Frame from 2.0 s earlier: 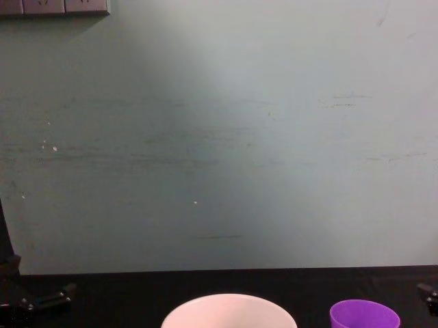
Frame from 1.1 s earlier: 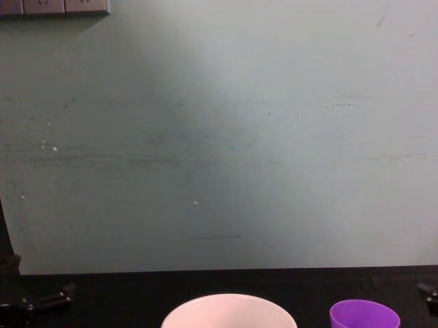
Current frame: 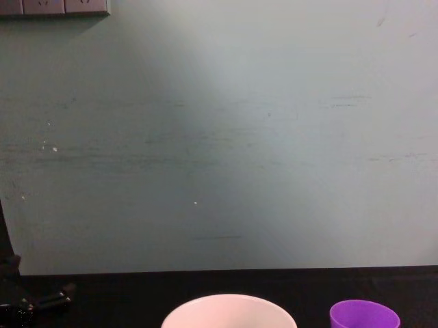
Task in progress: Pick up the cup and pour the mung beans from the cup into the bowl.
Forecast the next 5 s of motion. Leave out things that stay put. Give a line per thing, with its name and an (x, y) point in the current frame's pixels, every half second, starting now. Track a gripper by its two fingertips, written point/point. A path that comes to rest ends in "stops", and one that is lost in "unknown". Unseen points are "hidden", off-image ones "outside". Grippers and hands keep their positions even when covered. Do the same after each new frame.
purple plastic cup: (365, 318) (365, 318) (365, 318) (363, 318) (363, 318) (362, 318) (362, 317) (369, 301) (389, 233) (409, 165) (417, 141)
right gripper: outside outside (380, 327)/(400, 310) (359, 327)/(381, 309) (352, 327)/(374, 312) (351, 327)/(371, 314) (351, 327)/(369, 316) (356, 312)/(377, 297) (376, 230)/(397, 219) (396, 148)/(418, 141) (404, 118)/(425, 112)

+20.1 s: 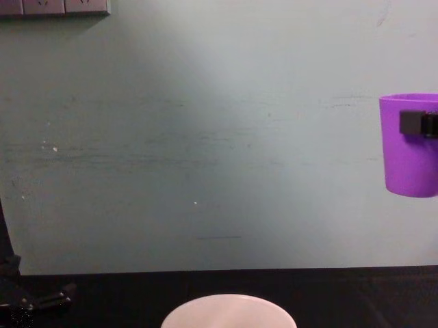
purple plastic cup: (415, 145) (368, 151) (320, 204) (311, 240) (310, 249) (303, 262) (296, 258) (283, 267) (284, 267) (288, 261) (285, 253)
mung beans: hidden hidden hidden hidden hidden (306, 273) (298, 262) (282, 278) (276, 287) (279, 293) hidden
right gripper: (402, 122)/(423, 115) (350, 132)/(376, 126) (300, 195)/(326, 176) (291, 250)/(314, 208) (295, 276)/(308, 218) (293, 289)/(294, 229) (291, 283)/(282, 226) (288, 294)/(266, 237) (292, 292)/(264, 241) (298, 290)/(265, 246) (294, 282)/(257, 247)

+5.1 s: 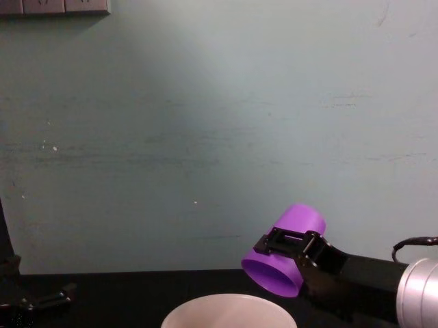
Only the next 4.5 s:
purple plastic cup: (284, 251) (293, 236) (302, 221) (337, 224) (333, 233) (333, 232) (333, 232) (338, 242) (350, 269) (348, 295)
right gripper: (293, 280)/(256, 247) (291, 266)/(275, 218) (289, 252)/(294, 189) (315, 226)/(342, 194) (312, 223)/(340, 204) (312, 223)/(340, 203) (312, 223)/(340, 203) (319, 233)/(347, 212) (332, 259)/(360, 240) (329, 289)/(358, 269)

